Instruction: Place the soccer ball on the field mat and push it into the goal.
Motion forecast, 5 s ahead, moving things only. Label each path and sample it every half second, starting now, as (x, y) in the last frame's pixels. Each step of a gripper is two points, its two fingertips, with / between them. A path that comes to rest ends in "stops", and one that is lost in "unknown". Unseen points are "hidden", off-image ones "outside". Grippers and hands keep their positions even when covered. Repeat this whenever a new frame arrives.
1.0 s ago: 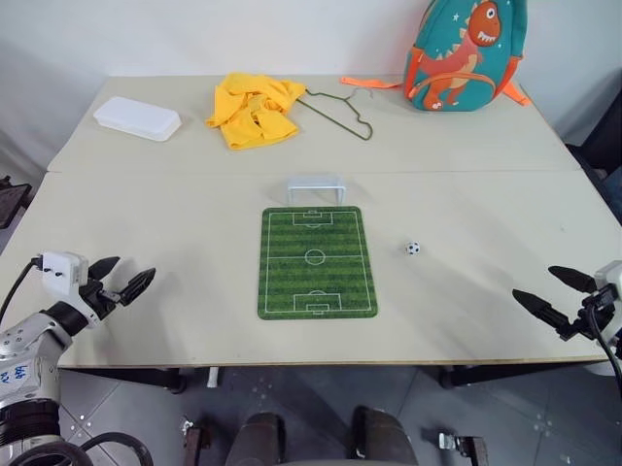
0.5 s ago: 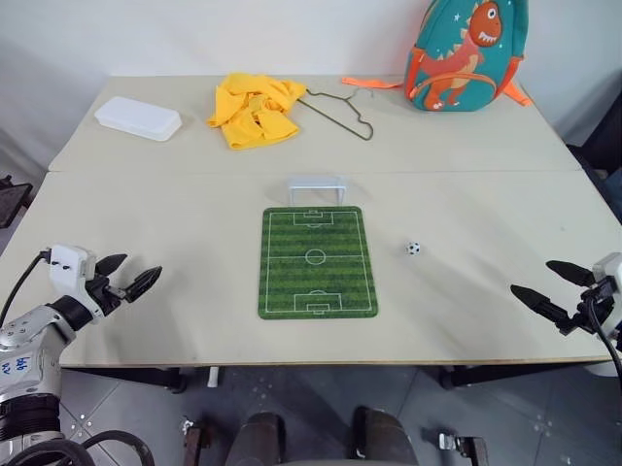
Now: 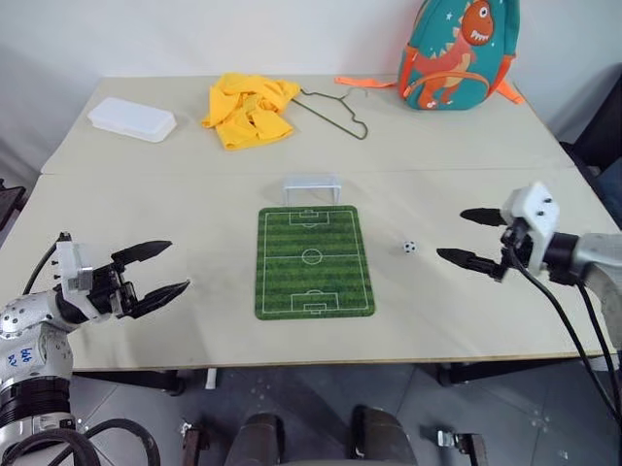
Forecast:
small soccer ball: (409, 248) (401, 244) (398, 243) (384, 218) (351, 252) (317, 286) (302, 302) stops
left gripper: (173, 243)/(191, 282) (182, 288)/(190, 334) (180, 289)/(189, 337) (188, 286)/(193, 334) (193, 288)/(198, 337) (199, 290)/(203, 340) (201, 290)/(205, 340) (201, 289)/(206, 337) (200, 286)/(207, 335) (201, 284)/(208, 332) (201, 282)/(208, 330)
right gripper: (460, 215)/(436, 250) (411, 230)/(397, 260) (395, 235)/(388, 253) (378, 213)/(374, 227) (345, 245)/(343, 262) (312, 278)/(312, 296) (297, 293)/(297, 311) (294, 295)/(295, 314) (294, 298)/(295, 316) (292, 309)/(293, 321) (291, 320)/(291, 326)

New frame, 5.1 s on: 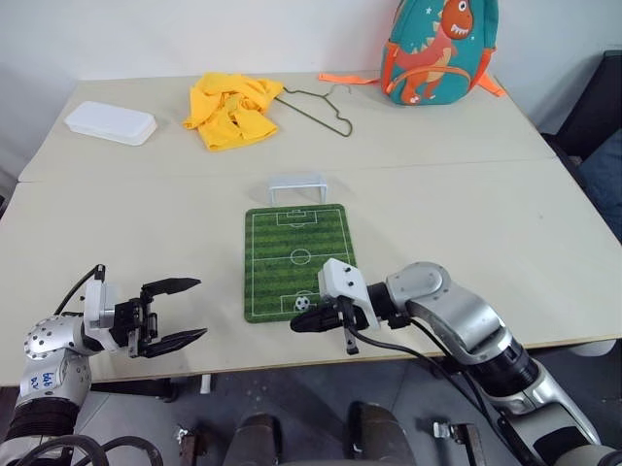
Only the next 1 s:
small soccer ball: (302, 304) (301, 264) (301, 215)
right gripper: (291, 322)/(291, 327) (298, 297)/(298, 302) (311, 272)/(311, 277)

